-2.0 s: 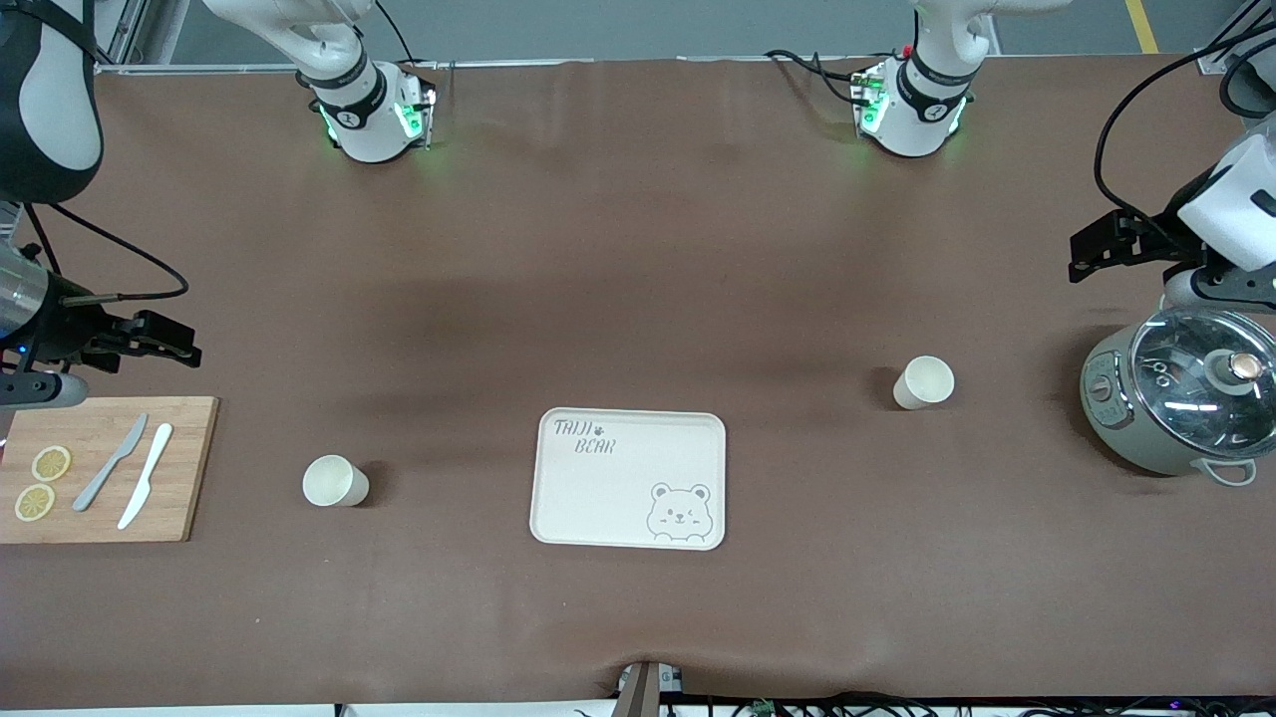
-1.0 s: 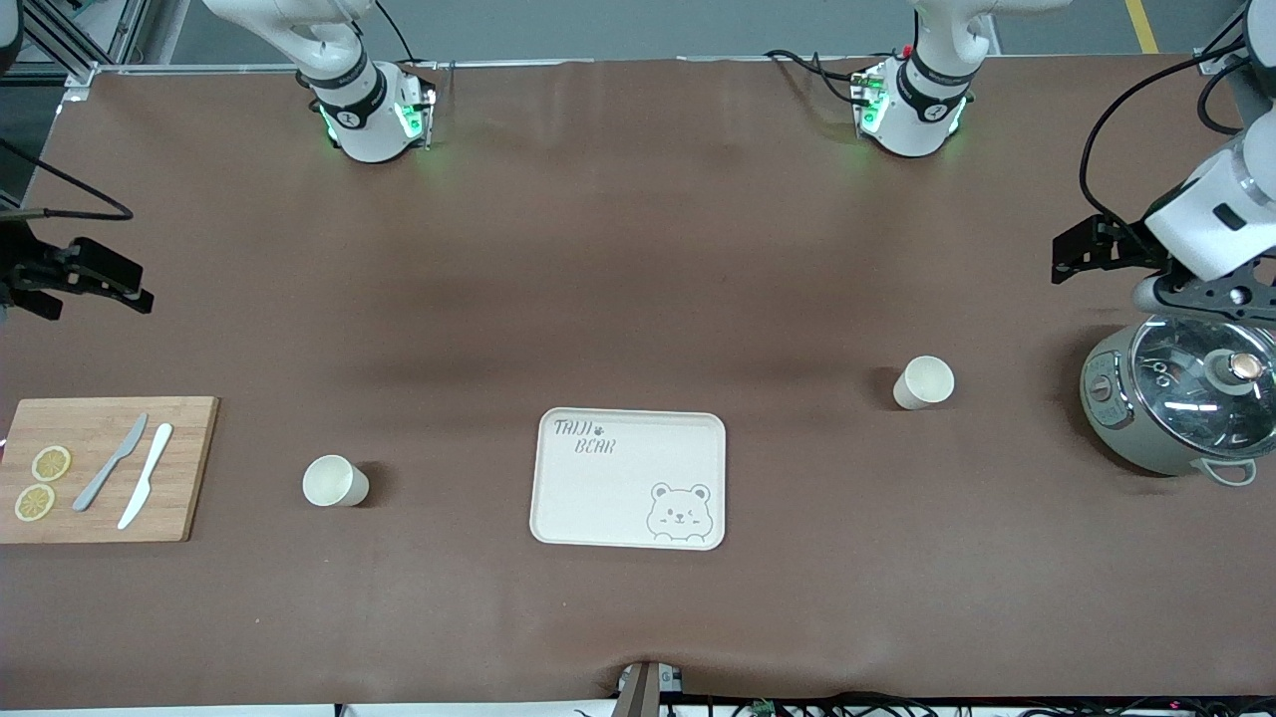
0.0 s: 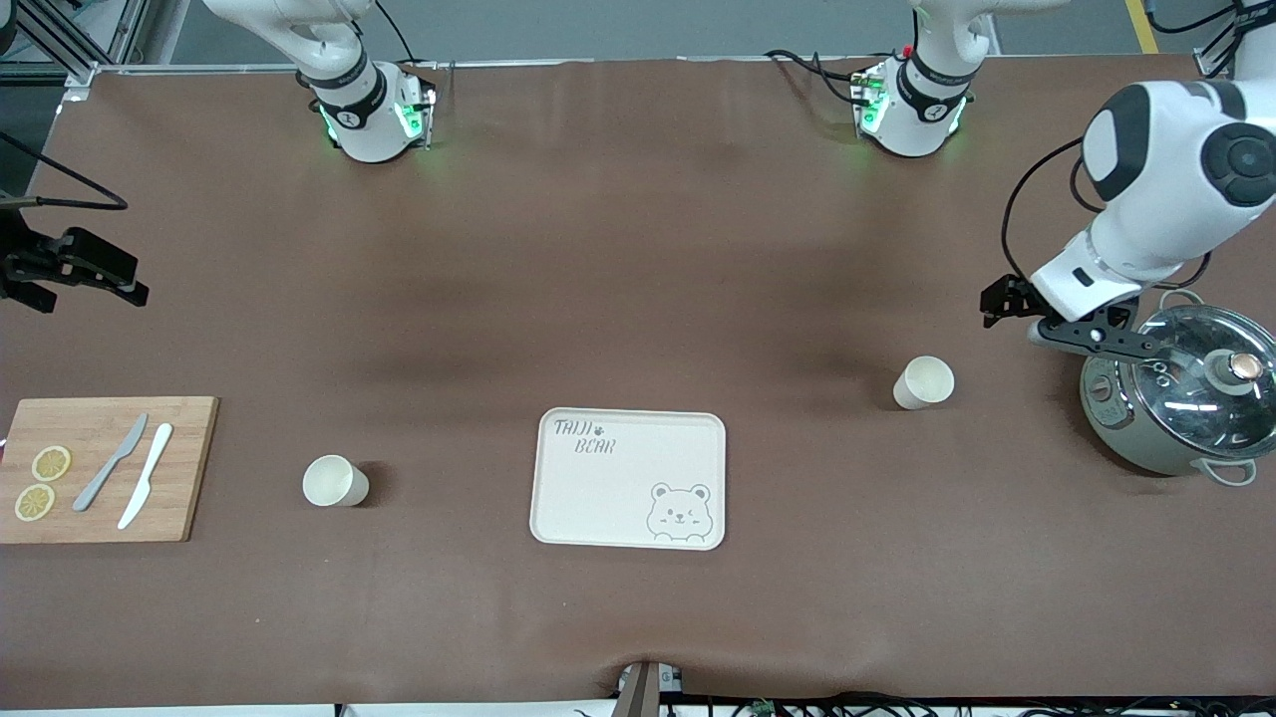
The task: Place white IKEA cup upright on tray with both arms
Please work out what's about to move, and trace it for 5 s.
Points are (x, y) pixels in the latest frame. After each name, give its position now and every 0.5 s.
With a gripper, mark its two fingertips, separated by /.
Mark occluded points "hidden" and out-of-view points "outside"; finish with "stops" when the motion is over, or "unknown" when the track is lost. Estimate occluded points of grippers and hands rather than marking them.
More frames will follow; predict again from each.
white cup: (923, 382) (923, 382) (923, 382) (923, 382) (923, 382) (923, 382) (923, 382) (924, 380) (911, 390) (874, 403) (816, 395)
robot's left gripper: (989, 323)/(1055, 335) (966, 344)/(1027, 356) (943, 375)/(1000, 387) (932, 383)/(987, 395) (925, 382)/(979, 395) (922, 377)/(975, 389) (932, 383)/(956, 388) (940, 386)/(943, 387) (933, 403)/(936, 403) (894, 413)/(897, 413) (835, 400)/(838, 400)
robot's right gripper: (60, 306)/(144, 299) (60, 305)/(145, 298) (61, 305)/(145, 298) (61, 305)/(145, 298) (77, 320)/(160, 312) (135, 375)/(212, 367) (173, 417)/(244, 410) (211, 449)/(277, 443) (224, 465)/(287, 460) (249, 457)/(308, 452) (250, 442)/(308, 437)

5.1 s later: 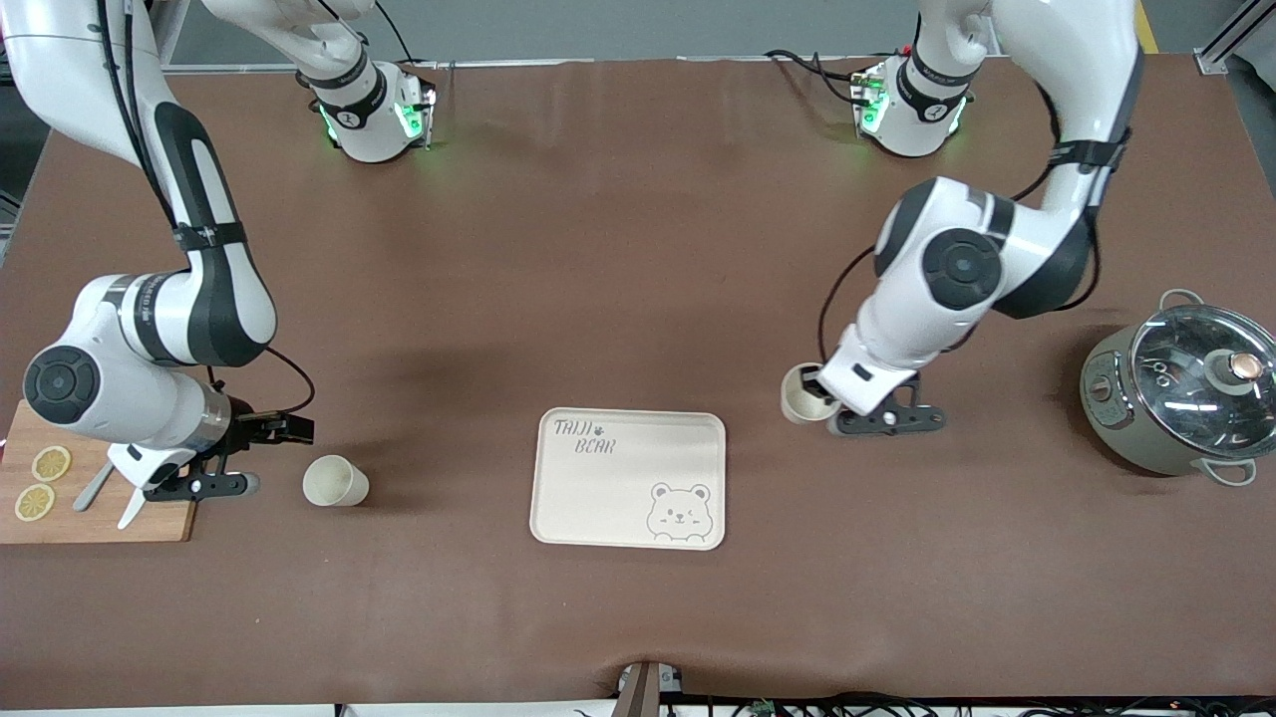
white cup: (809, 394) (724, 408) (694, 421) (683, 436) (682, 449) stops
robot's left gripper: (824, 399)/(827, 399) (740, 413)/(743, 413) (710, 422)/(713, 421) (701, 440)/(704, 439) (697, 450)/(700, 450) (698, 454)/(701, 454) (698, 457)/(701, 456) (698, 458)/(701, 458) (694, 459)/(705, 457) (675, 465)/(721, 457) (672, 465)/(725, 457)
robot's right gripper: (250, 444)/(309, 438) (255, 460)/(313, 455) (258, 469)/(315, 465) (263, 479)/(319, 475) (270, 486)/(325, 482) (276, 491)/(331, 487) (284, 494)/(336, 490) (308, 494)/(329, 492) (323, 493)/(326, 493) stops

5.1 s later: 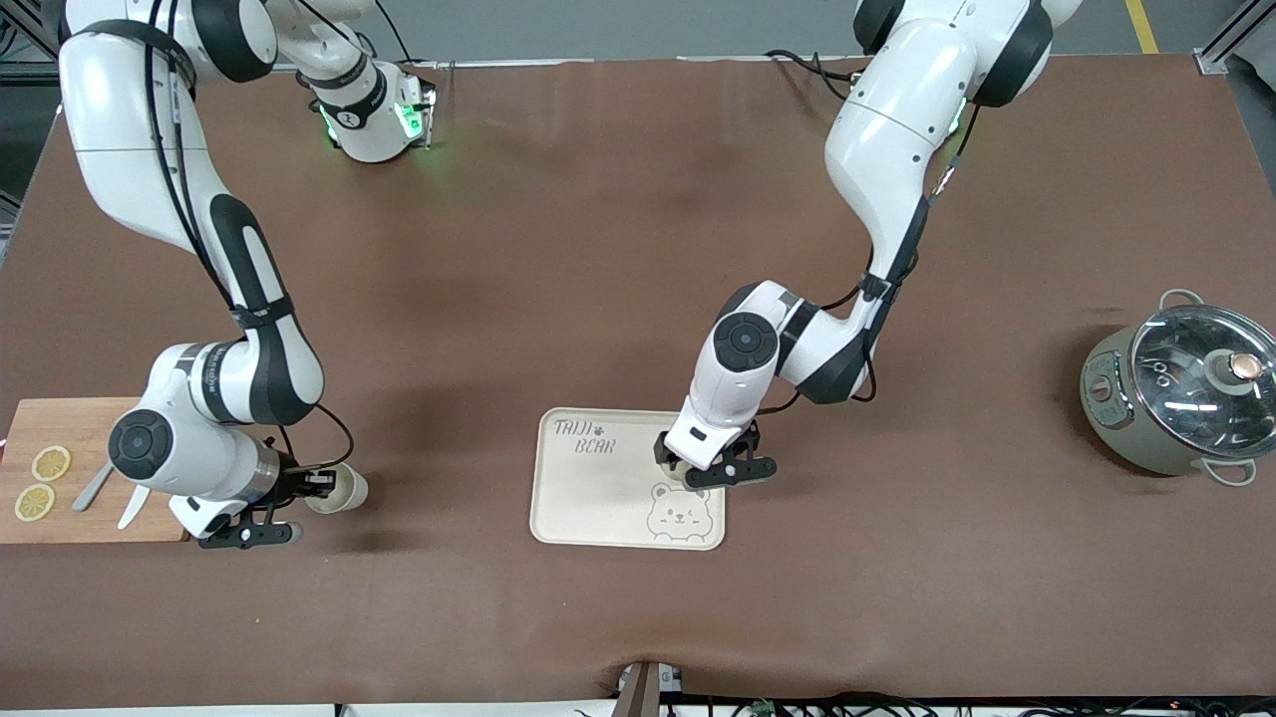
white cup: (335, 488) (352, 482) (397, 474) (472, 461) (529, 456) (555, 460) (565, 464) (575, 468) (581, 471) stops
robot's left gripper: (672, 465)/(725, 457) (684, 458)/(740, 449) (703, 439)/(763, 428) (809, 423)/(878, 417) (932, 434)/(1005, 436) (1019, 440)/(1092, 444) (1027, 440)/(1101, 443) (1055, 421)/(1135, 424) (1085, 367)/(1172, 368) (1103, 305)/(1194, 307) (1093, 264)/(1182, 265)
robot's right gripper: (322, 492)/(324, 492) (325, 482)/(327, 482) (380, 472)/(382, 473) (468, 449)/(470, 450) (525, 451)/(527, 452) (549, 457)/(551, 458) (561, 464)/(562, 465) (571, 466)/(573, 467) (572, 469)/(574, 469) (573, 470)/(575, 471) (560, 466)/(584, 477)

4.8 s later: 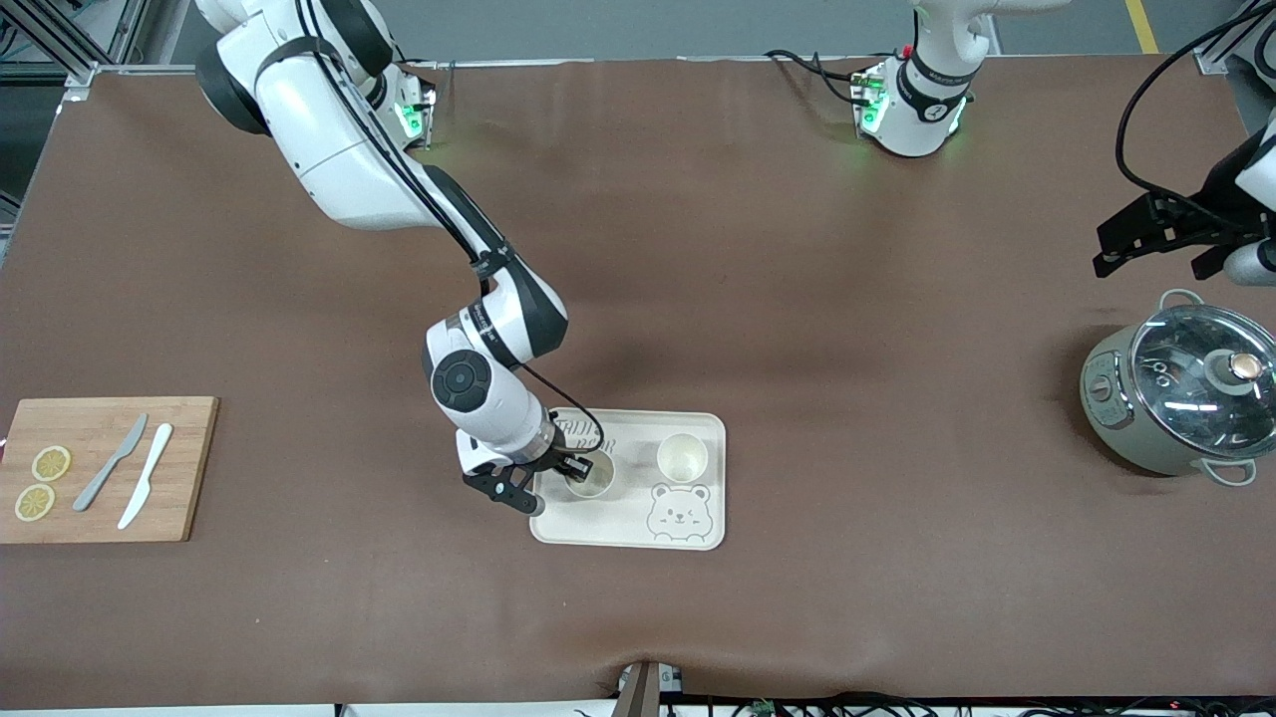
robot's left gripper: (1099, 271)/(1190, 273) (1083, 253)/(1170, 255) (1067, 252)/(1151, 256) (1065, 253)/(1148, 256) (1069, 255)/(1153, 259) (1072, 256)/(1156, 260) stops
robot's right gripper: (563, 468)/(582, 476) (550, 459)/(593, 479) (553, 458)/(598, 478) (550, 454)/(597, 475) (525, 418)/(577, 440) (458, 396)/(518, 414) (329, 360)/(399, 368) (167, 345)/(242, 341) (80, 337)/(157, 330) (81, 327)/(159, 322) (128, 323)/(205, 322)

